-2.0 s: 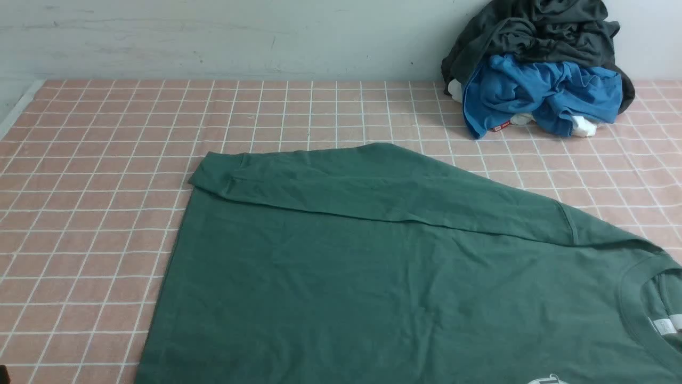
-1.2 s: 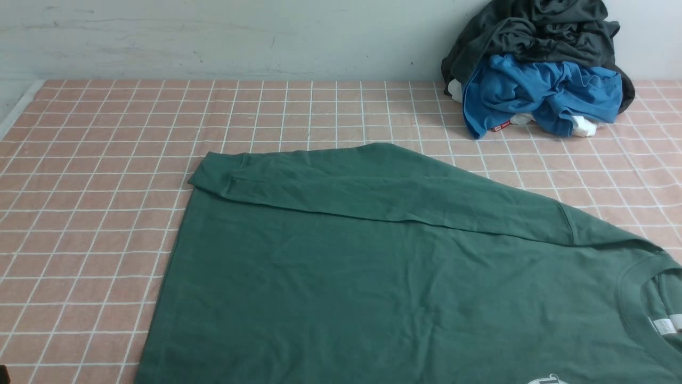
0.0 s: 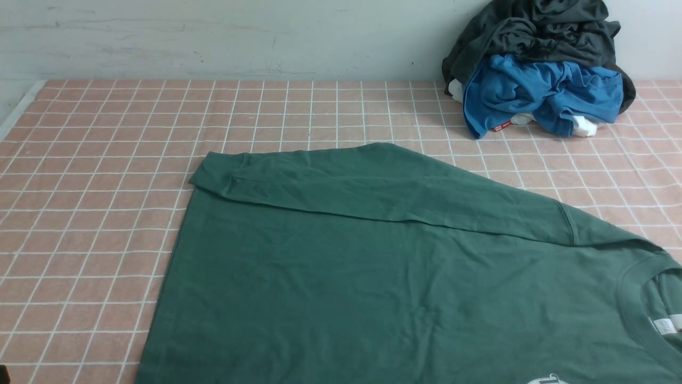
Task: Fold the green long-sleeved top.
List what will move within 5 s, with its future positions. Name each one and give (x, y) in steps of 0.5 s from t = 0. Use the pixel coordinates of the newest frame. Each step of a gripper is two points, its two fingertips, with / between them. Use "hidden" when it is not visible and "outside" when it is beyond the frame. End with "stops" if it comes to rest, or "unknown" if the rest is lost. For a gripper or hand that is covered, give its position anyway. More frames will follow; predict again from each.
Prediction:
robot's left gripper: (3, 380)/(3, 380) outside outside (17, 344)/(17, 344) (7, 311)/(7, 311) (56, 328)/(57, 328) outside outside outside (219, 283)/(221, 286) (229, 255)/(230, 257)
robot's right gripper: outside outside outside outside outside (664, 288)/(664, 288) (620, 379)/(620, 379) (612, 369)/(612, 369) (605, 375)/(605, 375) stops

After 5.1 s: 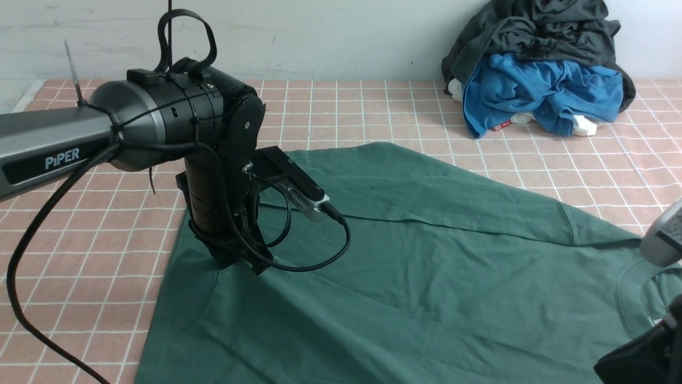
green long-sleeved top: (388, 282) (388, 282) (388, 282) (388, 282) (388, 282) (388, 282) (388, 282) (388, 282) (388, 283) (390, 288) (395, 293)
robot's left gripper: (225, 257)/(227, 260) (204, 227)/(227, 244) (208, 182)/(227, 201) (191, 151)/(217, 158) (185, 174)/(210, 177) (199, 181)/(205, 182) (194, 176)/(200, 177) (187, 175)/(203, 177) (188, 175)/(190, 175) (171, 205)/(173, 205) (154, 314)/(156, 314)
robot's right gripper: (609, 374)/(609, 374) (612, 372)/(612, 372) (608, 311)/(608, 311) (597, 307)/(597, 307) (594, 301)/(594, 301) (591, 296)/(591, 296) (589, 289)/(589, 289) (592, 288)/(592, 288) (591, 281)/(591, 281) (592, 261)/(592, 261) (561, 279)/(561, 279)

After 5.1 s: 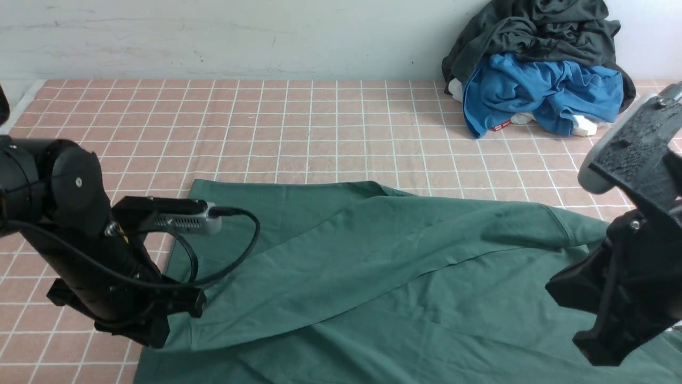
robot's left gripper: (157, 336)/(160, 336) (145, 376)/(165, 380) outside outside outside outside outside outside outside stops
robot's right gripper: (559, 289)/(559, 289) (576, 366)/(576, 365) outside outside outside outside outside outside/(577, 382) outside outside outside

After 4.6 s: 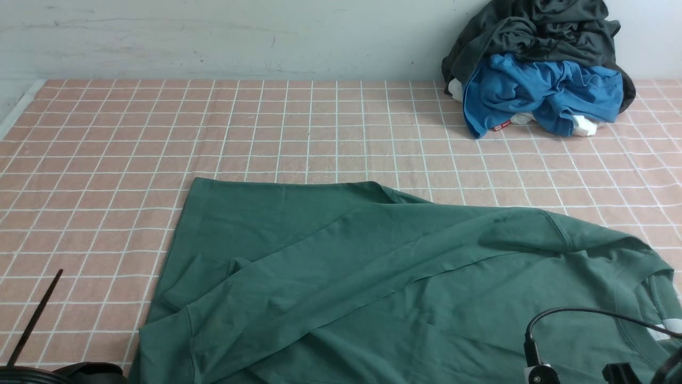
green long-sleeved top: (396, 294) (396, 294) (393, 291) (382, 279) (383, 260) (390, 248) (389, 247) (391, 249) stops
robot's left gripper: outside outside outside (145, 249)/(146, 251) (162, 191)/(163, 192) (194, 184)/(195, 185) (195, 159)/(203, 166) (183, 156)/(201, 166) (215, 257)/(215, 257) (176, 282)/(176, 282) (171, 281)/(171, 281)
robot's right gripper: outside outside (607, 355)/(607, 353) (576, 238)/(576, 237) (536, 200)/(536, 199) (533, 206)/(533, 205) (526, 198)/(534, 189) (555, 145)/(579, 134) (635, 227)/(667, 222) (656, 263)/outside (633, 285)/(679, 288)

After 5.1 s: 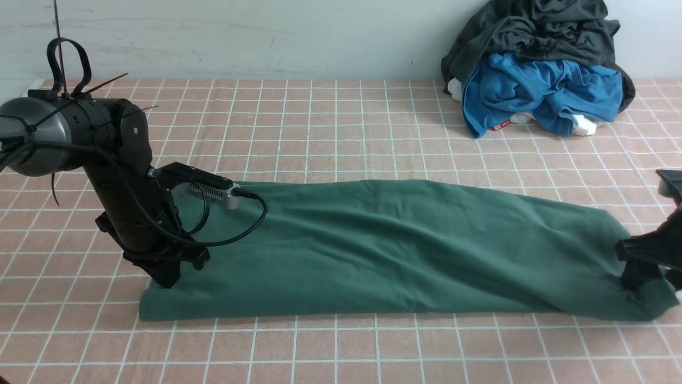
green long-sleeved top: (392, 252) (429, 244) (433, 244) (413, 248) (393, 252) stops
robot's left gripper: (171, 281)/(171, 281) (164, 243)/(164, 243) (57, 131)/(57, 131) (18, 173)/(18, 173) (40, 233)/(40, 233) (4, 259)/(4, 259) outside stops
robot's right gripper: (632, 285)/(672, 287) outside outside (367, 149)/(369, 147) (285, 222)/(308, 214) (339, 179)/(370, 157) (536, 148)/(540, 145) outside outside outside outside

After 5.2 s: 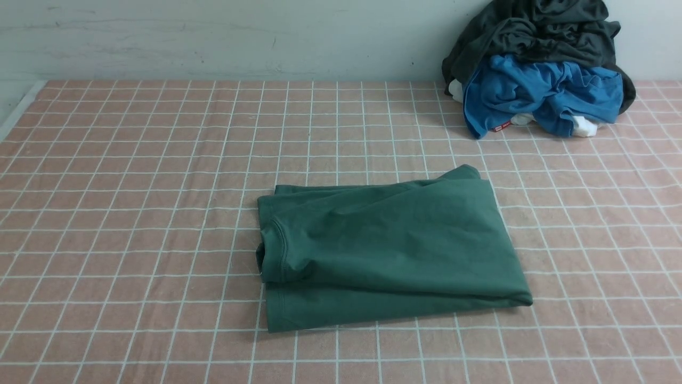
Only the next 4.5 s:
robot's left gripper: outside outside outside outside outside outside (24, 379)/(24, 379) stops

